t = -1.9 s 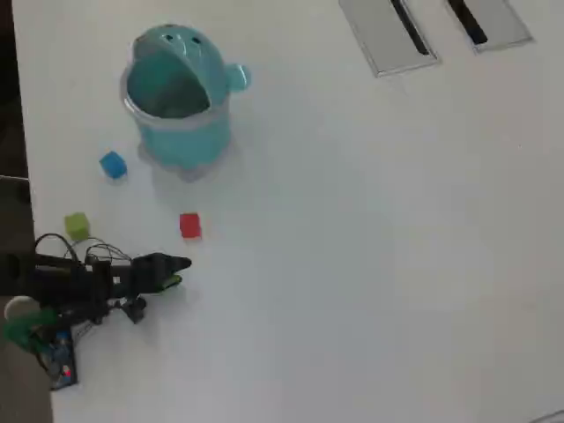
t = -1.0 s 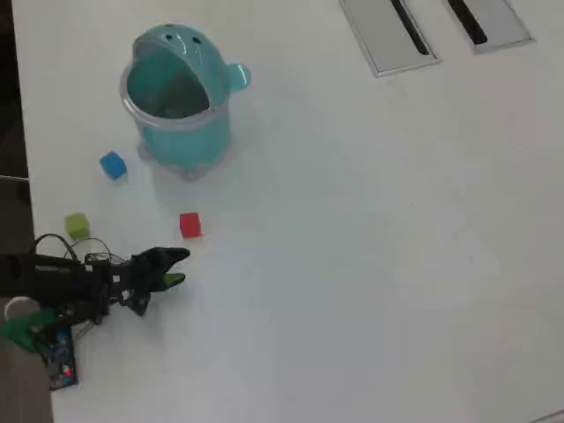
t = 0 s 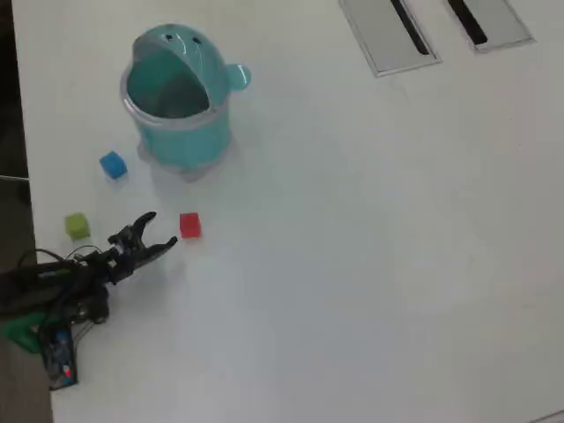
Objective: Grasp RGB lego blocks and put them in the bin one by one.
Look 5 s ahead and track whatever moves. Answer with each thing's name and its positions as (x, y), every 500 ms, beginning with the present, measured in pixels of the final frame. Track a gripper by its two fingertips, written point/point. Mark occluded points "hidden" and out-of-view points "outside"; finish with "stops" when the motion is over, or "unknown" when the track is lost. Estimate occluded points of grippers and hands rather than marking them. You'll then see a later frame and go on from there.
red block: (189, 226) (189, 226) (191, 222) (192, 214) (171, 182) (137, 131) (131, 89) (171, 102) (192, 113) stops
gripper: (160, 221)/(170, 235) (168, 219)/(178, 233) (180, 212)/(190, 225) (190, 213)/(198, 222) (174, 179)/(181, 187) (130, 120)/(141, 126) (126, 76)/(137, 77) (145, 71)/(157, 72) (137, 89)/(150, 90) (119, 125)/(134, 128) (88, 173)/(104, 173)

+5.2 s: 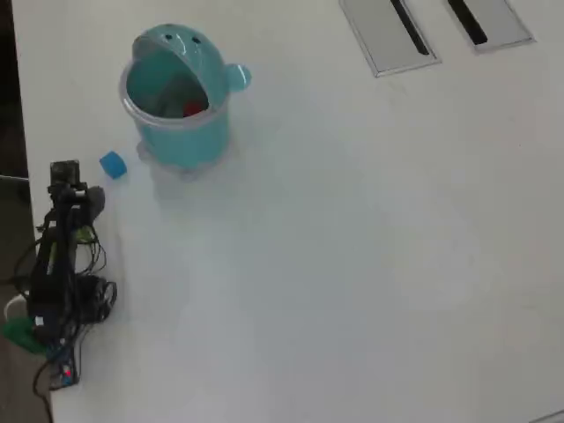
green block: (77, 226) (77, 226) (88, 225) (97, 223) (99, 223) (99, 224) (100, 224) (100, 224) (99, 223) (96, 216) (93, 170)
gripper: (78, 194)/(93, 192) (76, 225)/(90, 222) (93, 228)/(95, 228) (95, 237)/(95, 237) (88, 235)/(95, 234) (80, 226)/(92, 224) (82, 215)/(94, 213) (94, 224)/(105, 222) (94, 229)/(106, 228) (94, 226)/(104, 224) (84, 189)/(95, 189)

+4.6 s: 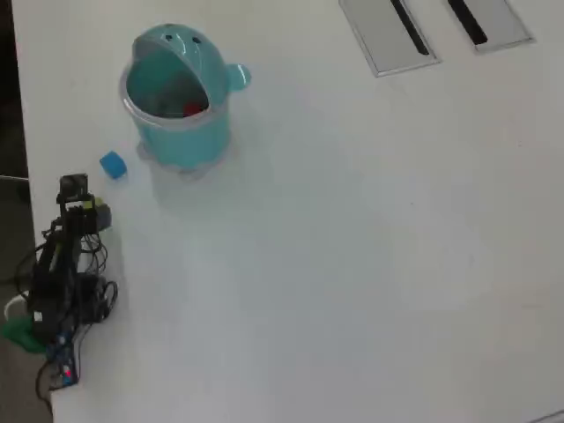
green block: (93, 209) (92, 156) (102, 107) (129, 78) (153, 85) (169, 113) stops
gripper: (90, 216)/(100, 214) (86, 154)/(97, 154) (94, 92)/(106, 93) (131, 69)/(141, 71) (133, 69)/(146, 70) (113, 81)/(128, 80) (90, 107)/(106, 108) (82, 132)/(98, 132) (78, 153)/(93, 151) (90, 167)/(103, 164) (99, 159)/(113, 157)

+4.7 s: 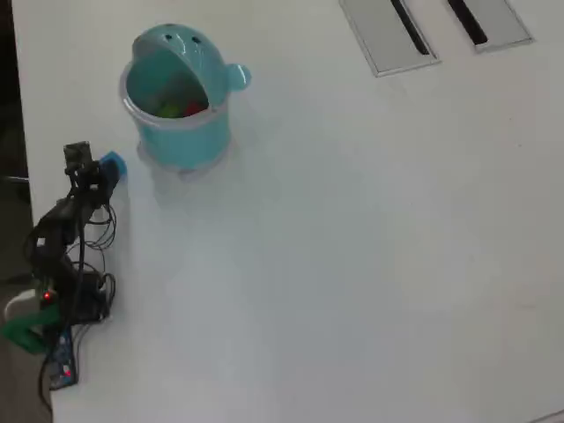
blue block: (113, 165) (114, 164) (114, 163) (106, 146) (92, 117) (108, 66) (132, 69) (146, 71) hidden hidden hidden
gripper: (94, 165)/(107, 162) (101, 162)/(114, 159) (109, 163)/(122, 161) (110, 160)/(120, 158) (97, 140)/(107, 139) (103, 60)/(115, 61) (128, 65)/(138, 66) (143, 65)/(153, 67) (132, 76)/(147, 78) (131, 93)/(148, 100) (123, 112)/(140, 123)

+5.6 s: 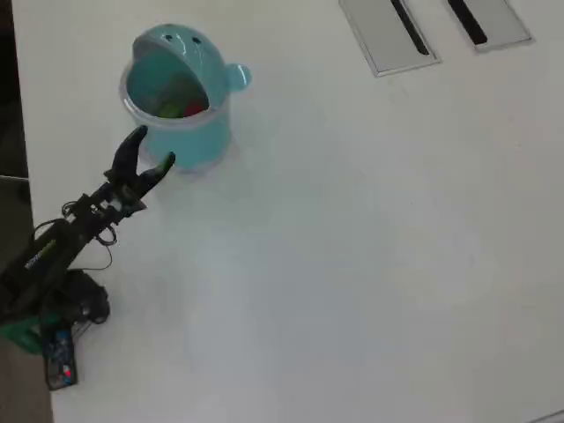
gripper: (154, 128)/(167, 144) (185, 163)/(194, 178) (199, 204)/(205, 215) (191, 230)/(195, 240) (186, 240)/(189, 248) (191, 252)/(188, 261) (188, 260)/(181, 268) (186, 263)/(178, 272) stops

